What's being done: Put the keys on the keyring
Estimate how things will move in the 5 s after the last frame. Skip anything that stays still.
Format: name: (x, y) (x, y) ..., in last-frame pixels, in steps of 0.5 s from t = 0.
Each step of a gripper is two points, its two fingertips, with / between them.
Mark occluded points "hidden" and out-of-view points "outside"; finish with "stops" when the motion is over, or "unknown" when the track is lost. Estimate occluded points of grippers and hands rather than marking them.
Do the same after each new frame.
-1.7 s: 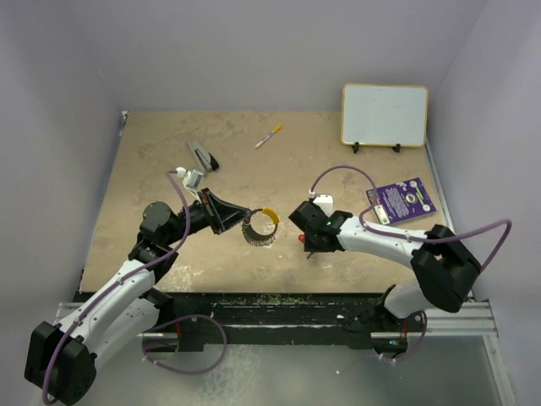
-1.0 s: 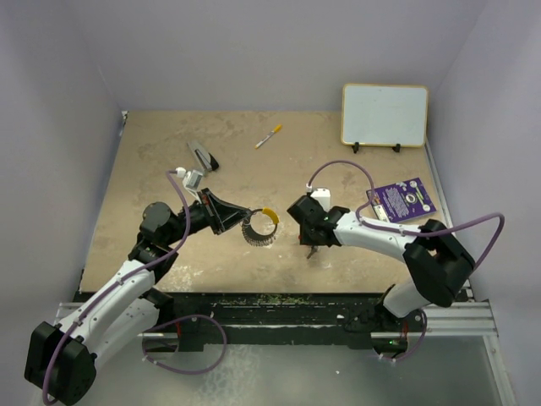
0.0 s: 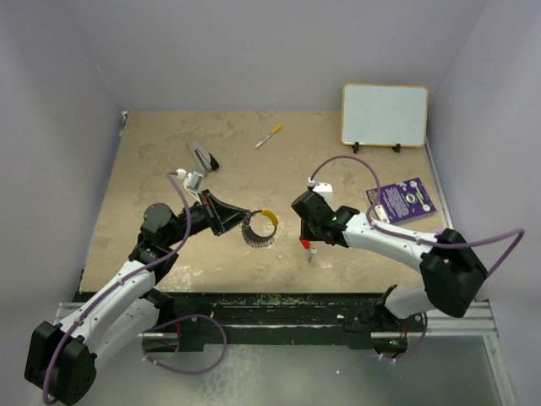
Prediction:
robot's right gripper: (306, 232)/(314, 232) (306, 242)/(315, 241) (308, 247)/(313, 245) (310, 248)/(310, 248) (313, 245)/(313, 245) (311, 246)/(316, 246) (310, 249)/(317, 248) (309, 248)/(314, 247) (313, 241)/(313, 241) (309, 241)/(315, 240) (307, 242)/(317, 241)

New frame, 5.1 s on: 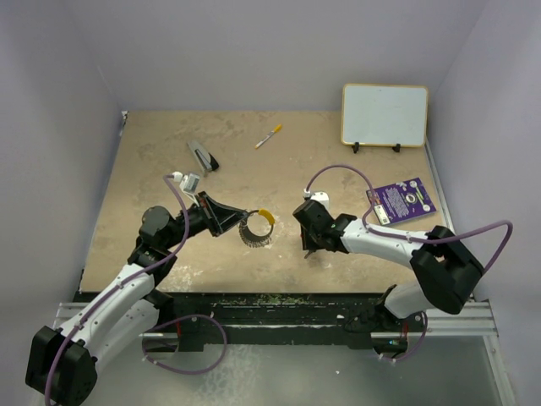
large keyring with yellow grip: (257, 228) (256, 228) (256, 228) (256, 228) (253, 219) (254, 217) (254, 224) (253, 226) (251, 226) (248, 223) (246, 222)
key with red tag: (307, 244) (306, 244) (309, 244) (309, 245) (308, 237) (280, 238) (271, 234) (263, 227) (256, 226) (253, 221) (248, 217)
robot's right gripper: (307, 242)/(316, 241) (310, 242)/(315, 242) (313, 243)/(314, 243) (316, 245)/(316, 245) (310, 234)/(310, 234) (279, 230)/(279, 230) (271, 226)/(271, 226) (262, 219)/(262, 219) (254, 220)/(254, 220) (255, 214)/(255, 214) (250, 208)/(250, 208)

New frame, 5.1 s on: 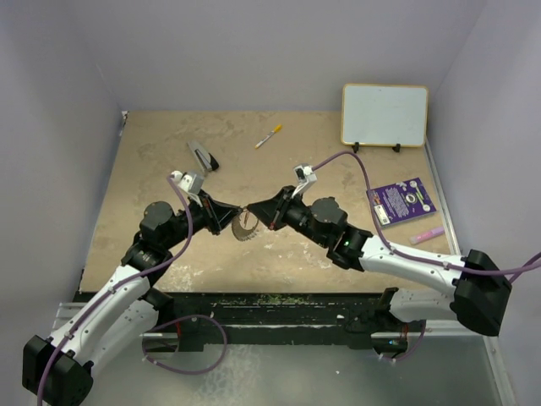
robot's right gripper: (249, 206)/(249, 206) (246, 205)/(246, 205) (247, 204)/(247, 204) (248, 203)/(248, 203) (248, 204)/(248, 204) (251, 205)/(251, 205) (252, 206)/(252, 206) (250, 206)/(251, 206) (248, 207)/(249, 208) (246, 211)/(247, 211) (264, 210)/(266, 210)

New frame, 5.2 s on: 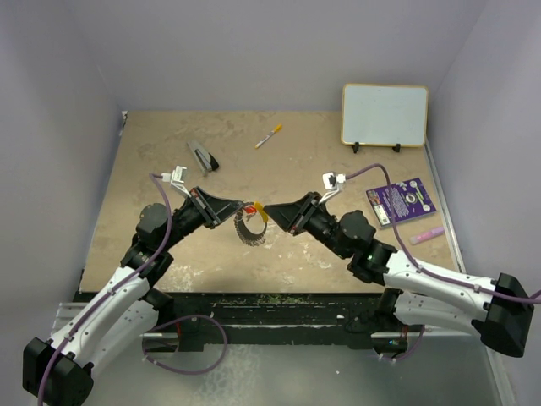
key with red tag: (249, 212) (251, 216) (251, 217) (252, 218) (251, 221) stops
robot's left gripper: (242, 202)/(242, 202) (243, 203)/(243, 203) (244, 204)/(244, 204) (245, 205)/(245, 205) (248, 209)/(248, 209) stops
robot's right gripper: (265, 207)/(267, 207) (254, 205)/(256, 204) (249, 204)/(250, 203) (248, 206)/(248, 206) (248, 202)/(248, 202) (248, 208)/(249, 207) (251, 214)/(252, 213) (253, 214)/(255, 212) (251, 211)/(253, 210) (248, 213)/(249, 212) (252, 212)/(254, 210)

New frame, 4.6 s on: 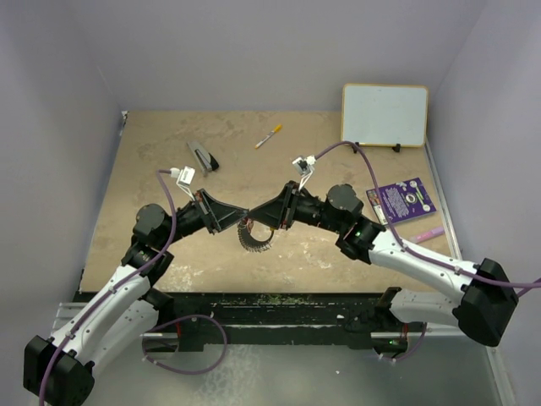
large keyring with yellow grip: (256, 230) (256, 230) (256, 230) (256, 231) (256, 232) (255, 230) (256, 227) (258, 223) (270, 214) (289, 196) (299, 175)
key with red tag: (249, 223) (250, 224) (250, 224) (250, 224) (249, 224) (251, 224) (253, 224) (254, 224) (266, 210) (284, 188) (297, 164)
robot's left gripper: (249, 210)/(249, 210) (249, 210)/(249, 210) (249, 210)/(249, 210) (249, 211)/(249, 211) (249, 211)/(249, 211) (249, 211)/(249, 211) (249, 209)/(250, 210) (245, 197)/(251, 207) (237, 182)/(245, 198) (251, 176)/(258, 194) (280, 154)/(287, 173)
robot's right gripper: (248, 213)/(250, 212) (251, 212)/(253, 210) (249, 213)/(251, 212) (248, 213)/(248, 212) (246, 214)/(247, 213) (244, 214)/(244, 214) (246, 212)/(246, 212) (251, 210)/(251, 210) (265, 200)/(265, 200) (293, 171)/(293, 171) (303, 147)/(303, 147)

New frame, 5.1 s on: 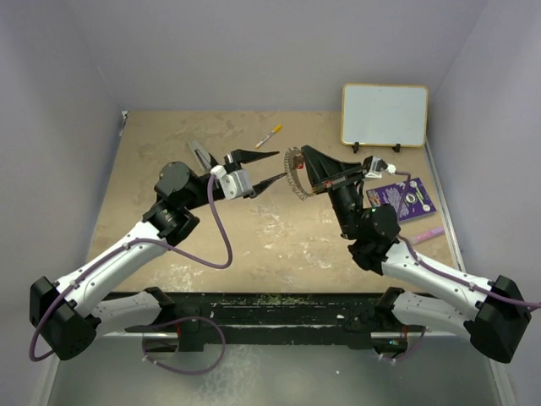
large keyring with yellow grip: (299, 173) (301, 164) (302, 164) (303, 164) stops
key with red tag: (298, 162) (300, 152) (299, 152) (299, 150) (299, 149) (300, 148) (299, 147) (300, 149) (301, 150) hidden hidden
robot's left gripper: (280, 152)/(287, 171) (296, 145)/(302, 163) (296, 139)/(302, 151) (301, 140)/(303, 145) (302, 140)/(303, 143) (301, 140)/(303, 143) (299, 139)/(301, 145) (299, 144)/(299, 144) (299, 144)/(299, 144) (301, 151)/(301, 151) (302, 152)/(302, 153)
robot's right gripper: (304, 146)/(304, 146) (307, 135)/(307, 135) (307, 135)/(307, 135) (304, 139)/(304, 139) (306, 140)/(306, 140) (307, 141)/(307, 141) (307, 140)/(307, 140) (308, 140)/(308, 140) (307, 140)/(307, 140) (304, 139)/(304, 139) (301, 139)/(301, 139)

